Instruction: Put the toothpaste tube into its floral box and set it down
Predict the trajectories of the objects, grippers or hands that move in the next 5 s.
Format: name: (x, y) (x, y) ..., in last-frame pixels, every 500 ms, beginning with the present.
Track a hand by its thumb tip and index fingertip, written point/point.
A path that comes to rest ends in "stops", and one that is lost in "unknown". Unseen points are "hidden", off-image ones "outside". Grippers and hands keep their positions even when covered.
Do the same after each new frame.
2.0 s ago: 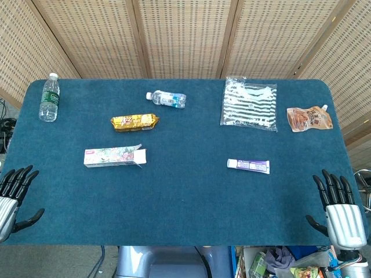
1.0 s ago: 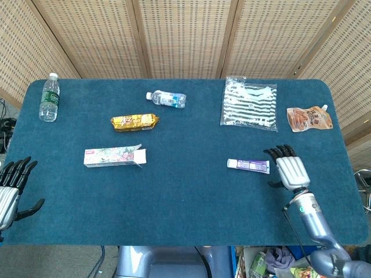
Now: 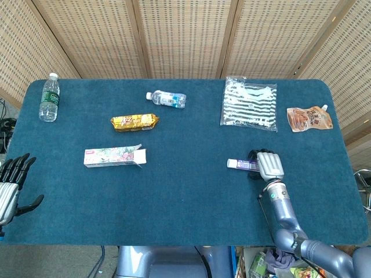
purple toothpaste tube: (249, 166) (249, 166) (250, 166) (257, 165) (265, 164) (268, 163) (271, 163) (272, 164) (271, 163) (270, 159) (270, 157)
floral toothpaste box: (114, 157) (114, 157) (114, 157) (114, 157) (114, 157) (114, 157) (118, 157) (141, 150) (180, 147) (196, 145) (206, 146)
left robot hand: (43, 196)/(36, 158) (45, 195)/(38, 157) (54, 187)/(52, 150) (76, 170)/(83, 135) (107, 166)/(117, 134) (116, 167)/(126, 138) (121, 167)/(129, 145) (140, 161)/(153, 140) (176, 158)/(194, 140) (193, 155)/(212, 138) (203, 155)/(222, 138)
right robot hand: (249, 175)/(249, 157) (251, 174)/(251, 159) (254, 173)/(253, 160) (261, 173)/(260, 160) (269, 172)/(269, 159) (272, 170)/(272, 158) (274, 171)/(275, 158) (277, 172)/(276, 159) (277, 171)/(276, 157) (275, 167)/(274, 154) (275, 165)/(274, 151)

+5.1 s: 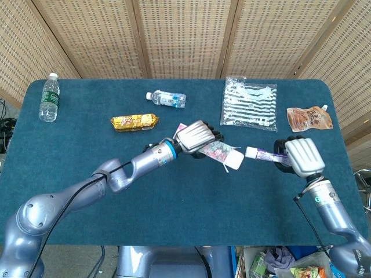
purple toothpaste tube: (270, 156) (270, 159) (264, 157) (261, 159) (257, 157) (250, 156) (244, 155) (241, 154) hidden hidden hidden
floral toothpaste box: (208, 147) (212, 146) (217, 147) (218, 146) (220, 147) (225, 149) (228, 152) (233, 152) (229, 150) (200, 149) (160, 152)
left robot hand: (205, 156)/(224, 138) (209, 155)/(227, 137) (215, 157)/(233, 138) (217, 155)/(234, 137) (219, 156)/(236, 137) (224, 158)/(241, 138) (228, 162)/(243, 141) (235, 161)/(243, 137) (227, 159)/(234, 134) (198, 159)/(209, 136) (158, 162)/(170, 141)
right robot hand: (275, 164)/(275, 151) (274, 166)/(274, 153) (269, 165)/(268, 151) (266, 167)/(264, 153) (261, 165)/(260, 151) (256, 164)/(254, 150) (255, 163)/(252, 149) (273, 162)/(268, 129) (303, 160)/(301, 116) (317, 169)/(319, 126) (318, 182)/(322, 140)

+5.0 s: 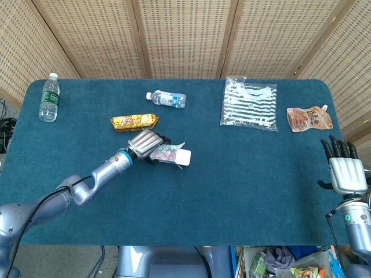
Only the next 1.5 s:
left robot hand: (158, 162)/(170, 141) (153, 166)/(171, 134) (127, 155)/(139, 117) (78, 170)/(74, 128)
right robot hand: (318, 182)/(322, 140) (319, 183)/(323, 141) (316, 184)/(319, 144) (307, 195)/(309, 155)

